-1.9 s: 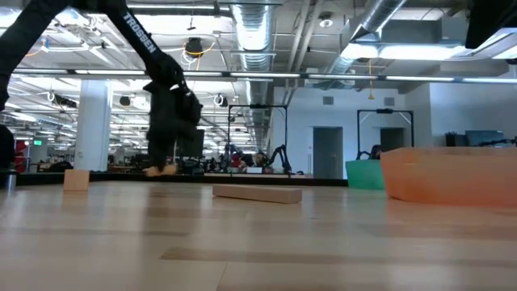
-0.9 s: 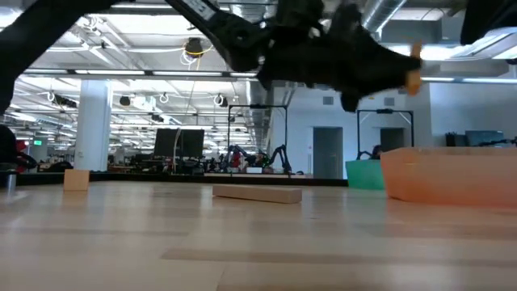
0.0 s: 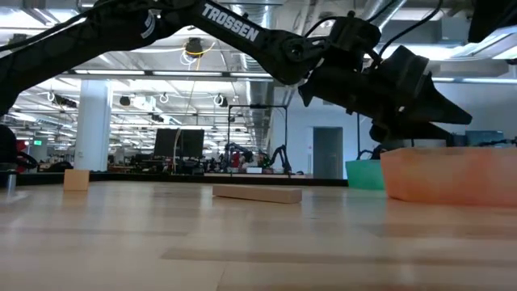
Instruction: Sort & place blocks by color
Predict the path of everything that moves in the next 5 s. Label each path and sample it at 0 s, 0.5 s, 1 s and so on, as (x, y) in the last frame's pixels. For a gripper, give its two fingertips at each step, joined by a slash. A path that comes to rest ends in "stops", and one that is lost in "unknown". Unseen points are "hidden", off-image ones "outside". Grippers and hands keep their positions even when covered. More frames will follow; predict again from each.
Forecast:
long orange block: (258, 194) (258, 194) (258, 194) (258, 194) (259, 193) (254, 151) (267, 56) hidden hidden hidden hidden
robot's left gripper: (451, 135)/(472, 121) (387, 122)/(400, 116) (284, 124)/(273, 106) (280, 190)/(255, 188) (275, 202)/(261, 203) (270, 162)/(265, 157) (332, 57)/(335, 41) outside outside outside (499, 54)/outside
robot's right gripper: (475, 38)/(475, 44) (473, 33)/(473, 40) (452, 27)/(452, 33) (456, 25)/(455, 31) (458, 26)/(458, 32) (512, 0)/(509, 10) outside outside outside outside outside

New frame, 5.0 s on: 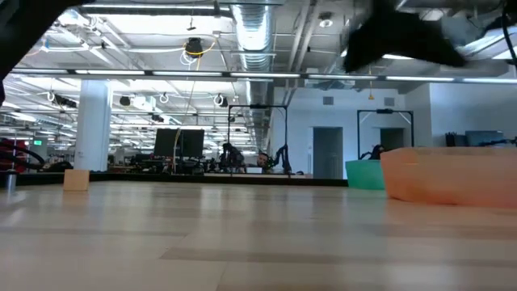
orange cube: (76, 180) (76, 180) (76, 180) (76, 180) (95, 173) (119, 164) (285, 77) (409, 114) (455, 124) hidden hidden
robot's left gripper: (499, 54)/outside (191, 70)/(189, 67) (90, 129)/(96, 123) (79, 163)/(81, 161) (72, 181)/(72, 186) (91, 181)/(92, 182) (288, 86)/(293, 74) (411, 121)/(422, 111) (458, 130)/(471, 120) (449, 136)/(495, 96) (304, 97)/(313, 72)

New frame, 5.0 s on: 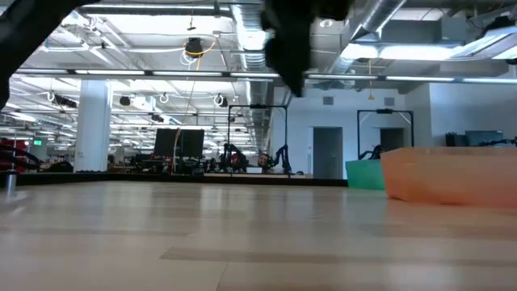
green block: hidden hidden hidden hidden hidden (279, 76) (325, 73) (338, 9) (329, 14) (328, 16) (347, 55)
robot's left gripper: (304, 97)/(313, 72) outside outside outside outside (277, 83)/(279, 80) (327, 77)/(328, 74) (343, 10)/(343, 7) (334, 16)/(334, 14) (333, 18)/(333, 15) (330, 44)/(331, 31)
robot's right gripper: outside outside outside outside outside outside (410, 8)/(410, 11) outside outside/(333, 16) (325, 1)/(323, 16) (331, 23)/(331, 27)

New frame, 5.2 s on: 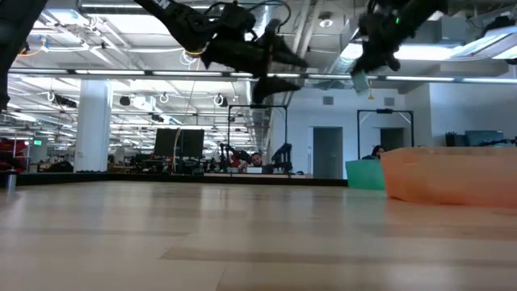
robot's left gripper: (305, 86)/(311, 66) (264, 90)/(273, 76) (264, 91)/(272, 78) (253, 82)/(260, 70) (227, 32)/(232, 18) (201, 6)/outside (199, 20)/(199, 7) (170, 31)/(170, 31) (151, 39)/(151, 39) (148, 61)/(148, 61) (149, 63)/(149, 63)
robot's right gripper: (350, 71)/(351, 72) (390, 150)/(392, 150) (400, 156)/(407, 153) (392, 138)/(406, 136) (331, 56)/(339, 67) outside/(303, 6) (315, 17)/(315, 18) (331, 53)/(331, 54) (347, 65)/(347, 66) (355, 79)/(355, 79) (377, 97)/(377, 97)

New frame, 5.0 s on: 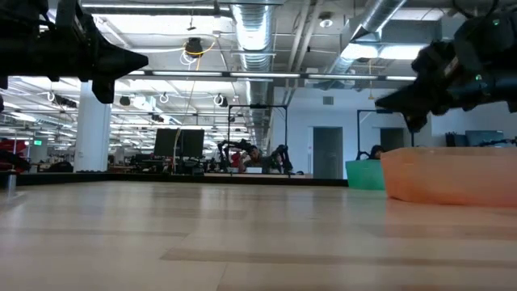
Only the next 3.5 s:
robot's left gripper: (149, 63)/(149, 63) (149, 67)/(149, 67) (144, 92)/(144, 92) stops
robot's right gripper: (377, 97)/(377, 97) (396, 106)/(396, 106) (401, 99)/(399, 100) stops

